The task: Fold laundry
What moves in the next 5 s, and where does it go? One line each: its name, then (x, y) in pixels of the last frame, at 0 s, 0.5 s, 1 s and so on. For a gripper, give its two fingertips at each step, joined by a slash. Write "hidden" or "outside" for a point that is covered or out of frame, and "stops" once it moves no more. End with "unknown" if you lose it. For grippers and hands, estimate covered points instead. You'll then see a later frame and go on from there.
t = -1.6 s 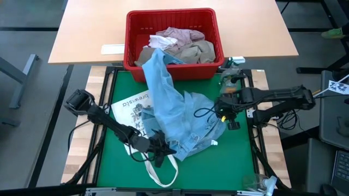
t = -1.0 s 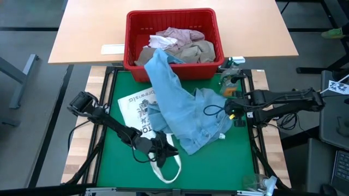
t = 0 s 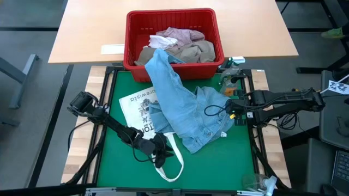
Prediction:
robot's left gripper: (173, 151)/(174, 155) (172, 148)/(173, 153) (173, 141)/(174, 146) (164, 130)/(165, 134) (159, 131)/(160, 133) stops
robot's right gripper: (232, 109)/(232, 108) (233, 110)/(233, 105) (237, 111)/(237, 105) (228, 122)/(227, 116) (218, 137)/(216, 131) (211, 150)/(208, 144) (203, 151)/(199, 147) (200, 151)/(197, 147) (199, 148)/(196, 144) (194, 145)/(193, 144) (194, 144)/(194, 144)

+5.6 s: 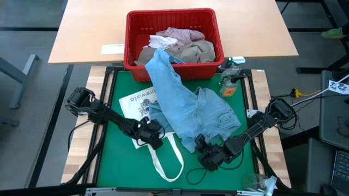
robot's left gripper: (159, 131)/(161, 133) (157, 129)/(159, 133) (158, 130)/(158, 130) (149, 127)/(149, 127) (139, 134)/(139, 134) (138, 133)/(140, 137) (156, 118)/(158, 124) (161, 130)/(164, 135) (152, 152)/(154, 158) (144, 155)/(147, 161) (142, 150)/(145, 156)
robot's right gripper: (195, 148)/(195, 148) (197, 148)/(197, 148) (212, 147)/(212, 147) (234, 143)/(234, 143) (245, 140)/(245, 140) (245, 142)/(244, 142) (244, 145)/(244, 145) stops

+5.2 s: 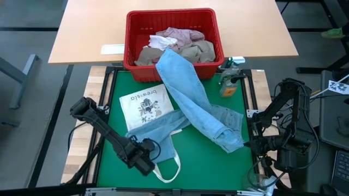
light blue jeans: (188, 113) (188, 113) (189, 112) (192, 108) (193, 104) stops
robot's left gripper: (143, 153)/(146, 158) (142, 154)/(145, 159) (141, 149)/(141, 149) (152, 119)/(152, 120) (148, 80)/(148, 80) (147, 80)/(151, 82) (159, 76)/(164, 77) (161, 79)/(164, 80) (163, 79)/(165, 80) (160, 75)/(163, 76) (158, 75)/(165, 76)

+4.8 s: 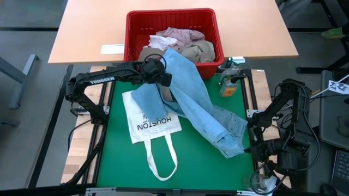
light blue jeans: (193, 103) (193, 103) (193, 103) (193, 103) (192, 105) (190, 117) (188, 129) (187, 139) (186, 142) (186, 144) (185, 146)
robot's left gripper: (159, 76)/(164, 77) (158, 75)/(165, 76) (162, 75)/(168, 75) (167, 75)/(167, 75) (168, 73)/(168, 73) (160, 92)/(160, 92) (146, 125)/(146, 125) (141, 147)/(141, 147) (132, 165)/(132, 165) (132, 167)/(133, 167) (131, 166)/(134, 169)
robot's right gripper: (245, 152)/(245, 152) (245, 152)/(245, 152) (245, 152)/(245, 152) (245, 152)/(245, 152) (245, 153)/(245, 153) (240, 162)/(240, 162) (233, 174)/(233, 174) (233, 177)/(233, 177) (236, 181)/(236, 181) (236, 182)/(236, 182) (236, 184)/(233, 180)

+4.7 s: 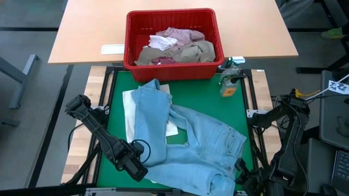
clear spray bottle with white nozzle: hidden hidden (250, 194) (249, 181) (248, 176) hidden hidden hidden hidden hidden hidden
robot's left gripper: (131, 166)/(133, 168) (131, 166)/(134, 169) (133, 165)/(135, 167) (133, 164)/(136, 167) (133, 164)/(136, 167) (136, 164)/(138, 166) (137, 162)/(140, 165) stops
robot's right gripper: (236, 183)/(235, 182) (237, 183)/(234, 179) (241, 189)/(239, 186) (241, 173)/(239, 170) (241, 175)/(239, 172) (240, 176)/(238, 173) (238, 175)/(235, 172) (235, 176)/(233, 172) (233, 177)/(231, 174) (226, 180)/(224, 178) (224, 183)/(221, 181)

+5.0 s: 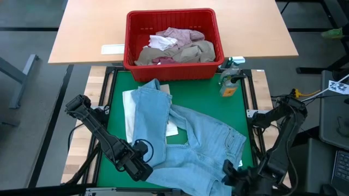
light blue jeans: (185, 146) (185, 146) (185, 146) (185, 146) (185, 144) (186, 139) (186, 135) stops
robot's left gripper: (139, 164)/(142, 167) (154, 167)/(156, 170) (172, 135)/(174, 138) (184, 117)/(186, 120) (186, 109)/(188, 112) (183, 108)/(185, 111) (177, 114)/(179, 117) (182, 113)/(183, 116) (184, 102)/(186, 106) (180, 105)/(182, 110) (176, 113)/(176, 113)
robot's right gripper: (224, 183)/(221, 181) (232, 154)/(230, 150) (224, 139)/(223, 136) (231, 141)/(230, 138) (230, 135)/(231, 133) (229, 121)/(230, 120) (230, 115)/(232, 114) stops

